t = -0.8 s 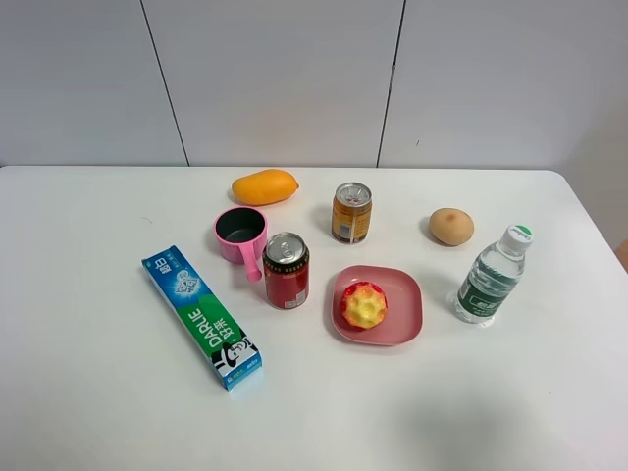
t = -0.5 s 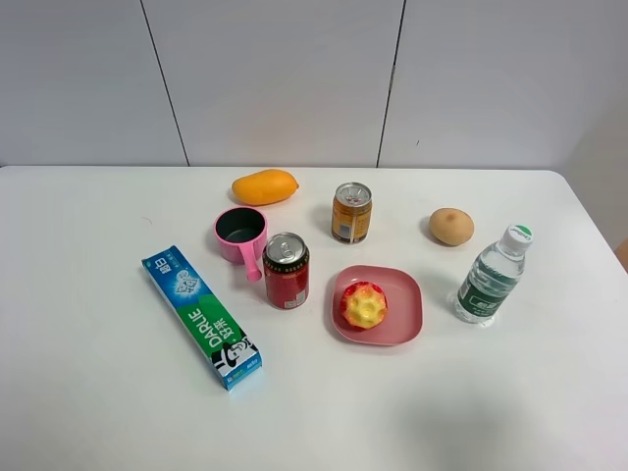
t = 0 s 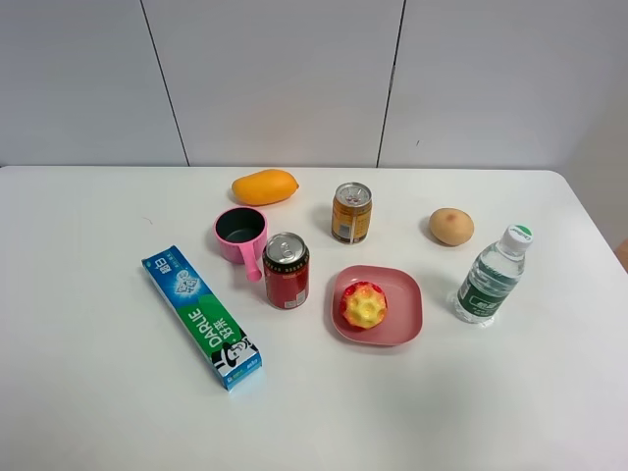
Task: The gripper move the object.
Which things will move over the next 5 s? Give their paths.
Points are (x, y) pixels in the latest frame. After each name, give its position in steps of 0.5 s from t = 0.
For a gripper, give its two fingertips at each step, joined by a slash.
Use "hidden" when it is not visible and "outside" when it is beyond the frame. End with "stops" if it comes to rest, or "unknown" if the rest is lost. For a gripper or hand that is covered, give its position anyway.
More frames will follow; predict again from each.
tan potato: (451, 227) (451, 227) (451, 227) (451, 227) (454, 225) (458, 176) (405, 105) (276, 87) (214, 155) (222, 188) (231, 221)
black robot gripper: outside outside (471, 133)/(537, 136) (447, 194)/(504, 195) (446, 220)/(478, 219) (458, 174)/(477, 169) (409, 105)/(425, 97) (281, 88)/(294, 78) (216, 156)/(229, 145) (224, 191)/(239, 180) (232, 226)/(249, 216)

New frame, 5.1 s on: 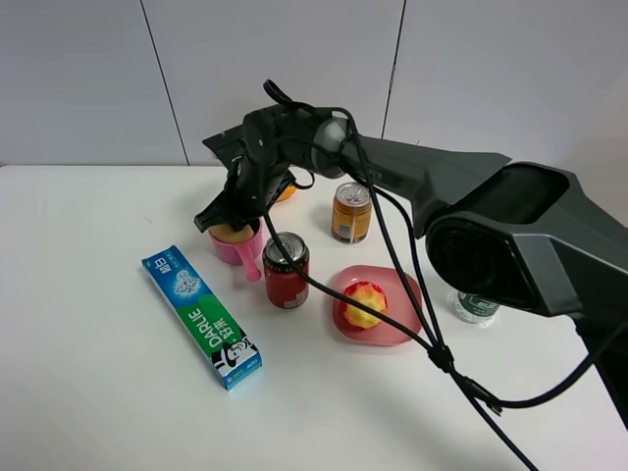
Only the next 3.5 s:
black robot gripper: (234, 232)/(250, 222) (218, 236)/(269, 209) outside outside outside outside outside outside

